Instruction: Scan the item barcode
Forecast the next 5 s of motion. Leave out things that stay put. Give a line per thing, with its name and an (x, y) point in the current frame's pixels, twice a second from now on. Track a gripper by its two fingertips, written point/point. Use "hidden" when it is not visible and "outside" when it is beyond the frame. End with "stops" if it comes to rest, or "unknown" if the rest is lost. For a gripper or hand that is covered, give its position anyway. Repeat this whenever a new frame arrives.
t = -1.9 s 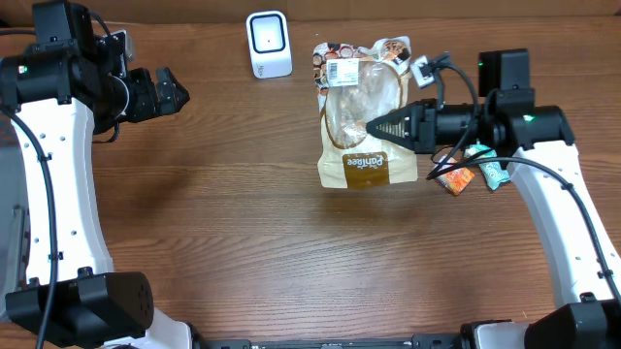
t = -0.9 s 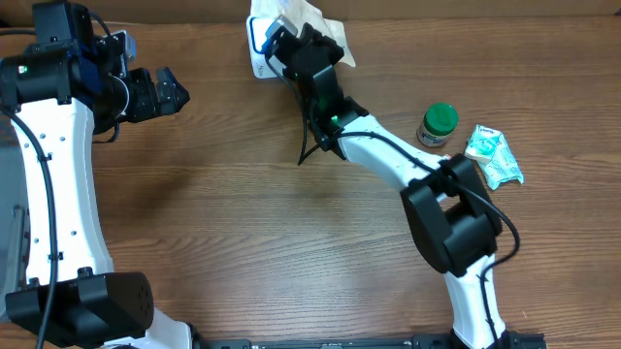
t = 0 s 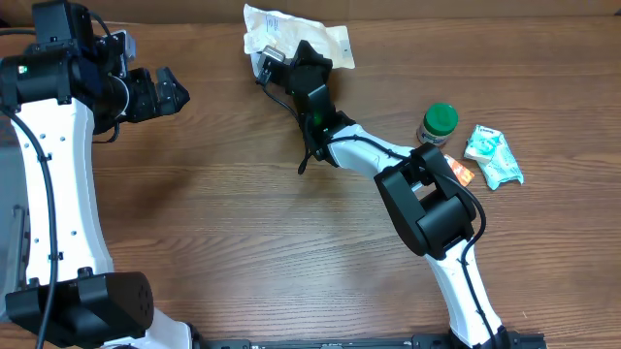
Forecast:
beige and brown food pouch: (298, 40) (310, 29) (378, 70) (465, 157) (483, 173) (478, 178) (471, 184) stops
robot's right gripper: (306, 44)/(306, 44) (307, 35)/(307, 35) (384, 63)/(384, 63) (489, 148)/(489, 148) (496, 155)/(507, 160) (491, 116)/(522, 133) (500, 103)/(537, 119) (509, 132)/(575, 150) (514, 117)/(581, 134) (469, 125)/(532, 119) (439, 180)/(491, 170)

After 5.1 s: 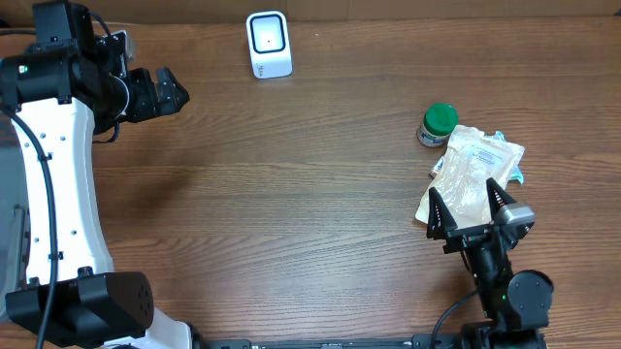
robot's left gripper: (127, 112)/(179, 96) (127, 112)/(179, 96) (127, 112)/(179, 96) (127, 112)/(179, 96) (164, 115)/(223, 111) (171, 117)/(233, 126) (175, 174)/(234, 190) (166, 193)/(223, 205) (173, 199)/(226, 211) stops
robot's right gripper: (435, 190)/(486, 180) (429, 200)/(477, 192) stops

